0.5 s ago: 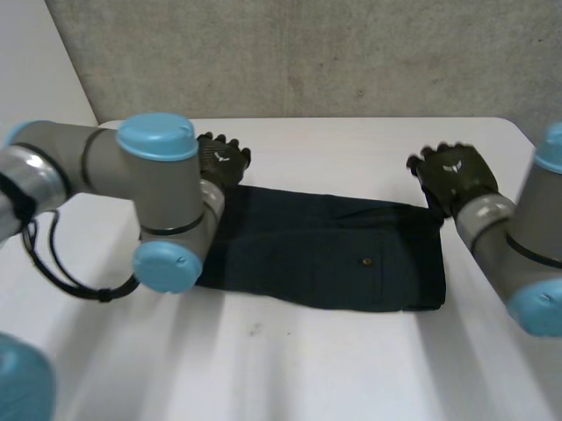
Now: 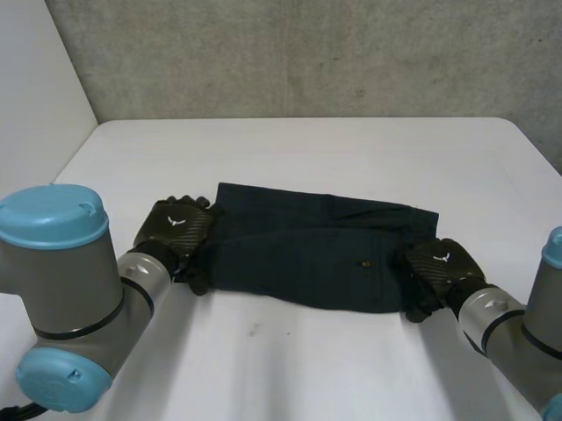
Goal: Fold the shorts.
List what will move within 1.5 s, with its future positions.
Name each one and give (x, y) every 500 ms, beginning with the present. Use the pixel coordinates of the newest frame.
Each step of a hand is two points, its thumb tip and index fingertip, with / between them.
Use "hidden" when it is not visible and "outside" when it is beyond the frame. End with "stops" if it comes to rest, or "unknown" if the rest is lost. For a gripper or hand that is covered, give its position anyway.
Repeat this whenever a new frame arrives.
dark shorts: (322, 248) (322, 248) (337, 262) (292, 266)
left robot hand: (201, 289)/(219, 211) (193, 283)/(211, 205) (182, 266)/(200, 183) (176, 245)/(191, 160)
right robot hand: (412, 317)/(398, 256) (426, 282)/(407, 246) (400, 243)/(380, 212) (220, 275)/(205, 254)

